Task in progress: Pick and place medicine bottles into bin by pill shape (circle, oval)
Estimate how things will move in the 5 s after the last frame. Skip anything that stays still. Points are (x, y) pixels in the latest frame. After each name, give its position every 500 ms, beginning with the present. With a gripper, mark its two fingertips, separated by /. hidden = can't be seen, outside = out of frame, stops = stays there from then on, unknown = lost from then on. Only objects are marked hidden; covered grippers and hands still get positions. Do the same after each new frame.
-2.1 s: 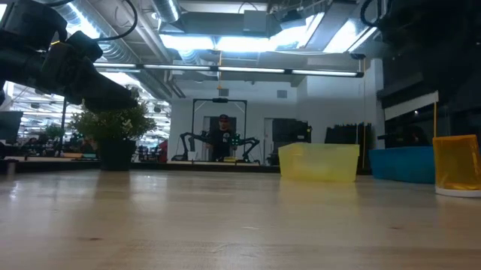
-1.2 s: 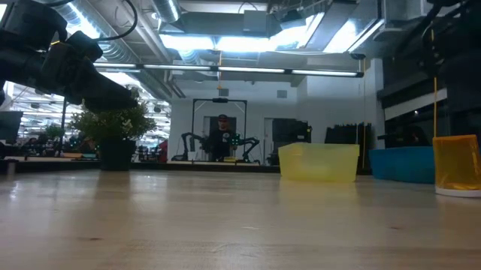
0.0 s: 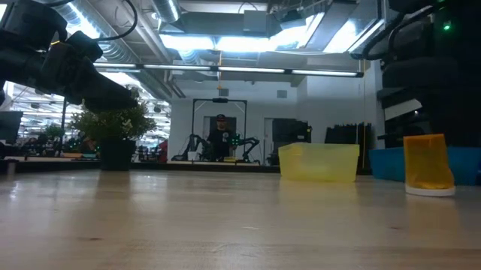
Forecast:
robot's right gripper: (450, 149)/(476, 144) (428, 133)/(452, 132) (411, 130)/(434, 133) (392, 129)/(412, 134) (389, 125)/(406, 133) (384, 137)/(399, 144) (369, 137)/(382, 143) (440, 145)/(466, 137) outside outside outside

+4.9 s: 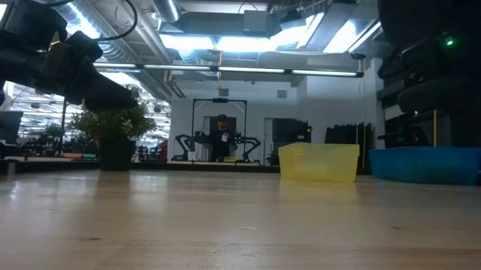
robot's right gripper: outside outside (470, 167)/outside outside outside outside outside outside outside (432, 110)/(456, 104) (414, 102)/(435, 97)

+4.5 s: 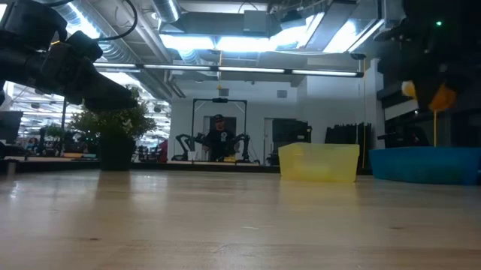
orange medicine bottle with white cap: (430, 94) (423, 94) (415, 94) hidden hidden hidden hidden hidden hidden hidden hidden
robot's right gripper: (432, 110)/(456, 104) (414, 102)/(435, 97) (415, 104)/(434, 97) (410, 106)/(434, 97) (404, 105)/(431, 95) (298, 70)/(312, 78) (287, 29)/(283, 41) (286, 41)/(280, 59) (341, 65)/(326, 80) (382, 63)/(362, 80) (393, 75)/(375, 88)

